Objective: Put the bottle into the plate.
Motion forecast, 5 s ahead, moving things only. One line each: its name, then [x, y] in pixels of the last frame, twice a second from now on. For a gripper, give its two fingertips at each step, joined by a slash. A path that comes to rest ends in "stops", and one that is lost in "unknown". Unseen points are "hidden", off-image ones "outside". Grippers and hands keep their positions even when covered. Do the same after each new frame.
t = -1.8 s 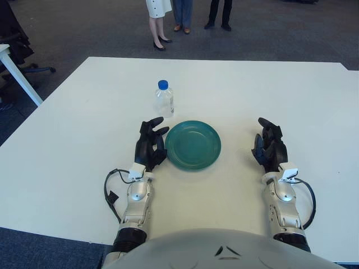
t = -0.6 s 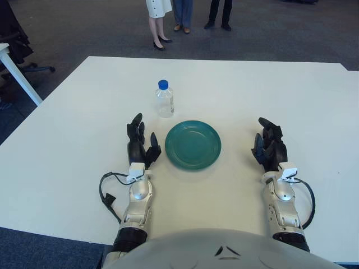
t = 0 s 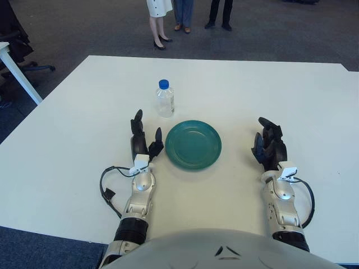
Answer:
clear plastic bottle with blue cap: [164, 100] [164, 100] [164, 100] [164, 100] [164, 100] [165, 99] [166, 98] [169, 96] [171, 94] [173, 92] [175, 93]
left gripper: [159, 128]/[141, 110] [166, 120]/[144, 104] [168, 116]/[148, 101] [170, 112]/[151, 97] [172, 108]/[154, 94] [177, 101]/[157, 88] [178, 98]/[158, 85] [181, 96]/[160, 83] [181, 95]/[163, 82] [182, 93]/[166, 80] [184, 94]/[168, 79]
right gripper: [258, 133]/[259, 118] [257, 132]/[259, 118] [256, 132]/[257, 117] [254, 132]/[256, 117] [252, 131]/[254, 116] [251, 131]/[252, 115] [250, 131]/[251, 114] [249, 130]/[251, 113] [247, 131]/[250, 114] stops

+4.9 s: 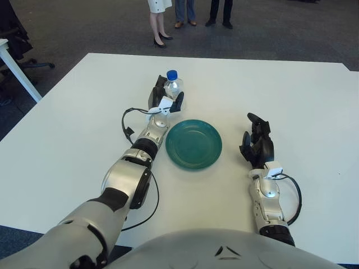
clear plastic bottle with blue cap: [174, 91] [181, 98] [188, 106] [192, 114] [192, 125] [191, 136] [190, 131] [188, 127] stops
left gripper: [183, 92]/[167, 78] [188, 101]/[174, 81] [194, 111]/[181, 84] [197, 121]/[185, 90] [196, 131]/[185, 101] [195, 141]/[186, 112] [194, 136]/[184, 107] [193, 132]/[182, 105] stops

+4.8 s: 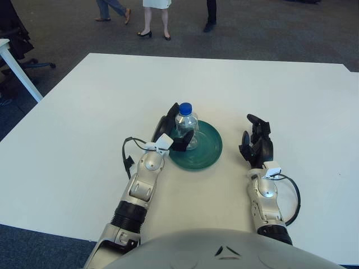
clear plastic bottle with blue cap: [187, 127] [188, 129] [188, 131] [190, 132] [196, 132] [196, 130] stops
left gripper: [193, 131]/[182, 105] [193, 132]/[182, 107] [193, 134]/[183, 110] [196, 137]/[184, 111] [198, 140]/[189, 111] [197, 139]/[185, 103] [188, 134]/[178, 100] [178, 129]/[171, 96] [151, 122]/[152, 96] [124, 114]/[134, 96] [126, 119]/[138, 105]

